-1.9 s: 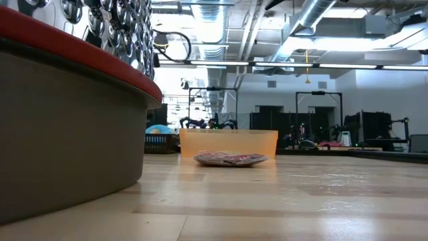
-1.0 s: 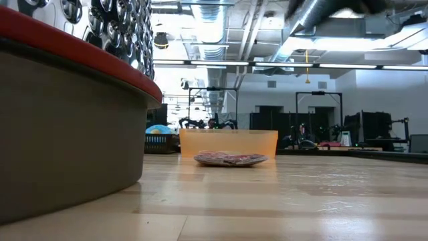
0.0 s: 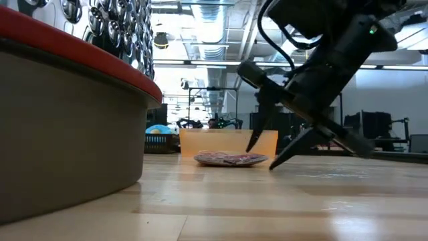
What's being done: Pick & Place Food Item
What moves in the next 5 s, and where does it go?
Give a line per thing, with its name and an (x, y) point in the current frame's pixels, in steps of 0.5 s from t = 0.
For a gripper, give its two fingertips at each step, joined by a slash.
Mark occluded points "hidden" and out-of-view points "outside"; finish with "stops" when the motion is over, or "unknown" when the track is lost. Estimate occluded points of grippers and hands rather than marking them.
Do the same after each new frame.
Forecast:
red food packet: (231, 159) (227, 158) (201, 106) (196, 97) (207, 115) (219, 126) (225, 152) stops
robot's left gripper: outside outside outside outside outside outside outside (94, 1)/outside (120, 36)/(117, 29) (112, 69)/(110, 68) (109, 91)/(109, 91)
robot's right gripper: (248, 156)/(267, 171) (245, 159)/(247, 161) (194, 81)/(194, 81) (212, 100)/(212, 100) (222, 111)/(222, 111) (229, 114)/(229, 114) (227, 110)/(235, 115) (237, 88)/(251, 95) (255, 67)/(267, 79) (256, 62)/(267, 74) (250, 3)/(261, 30)

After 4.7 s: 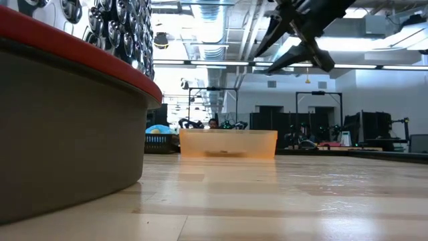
robot's left gripper: (110, 77)/(109, 76) (110, 95)/(110, 95) stops
robot's right gripper: (255, 57)/(266, 70) (204, 7)/(213, 29) (245, 4)/(243, 21) (325, 24)/(314, 38) (351, 48)/(338, 59) stops

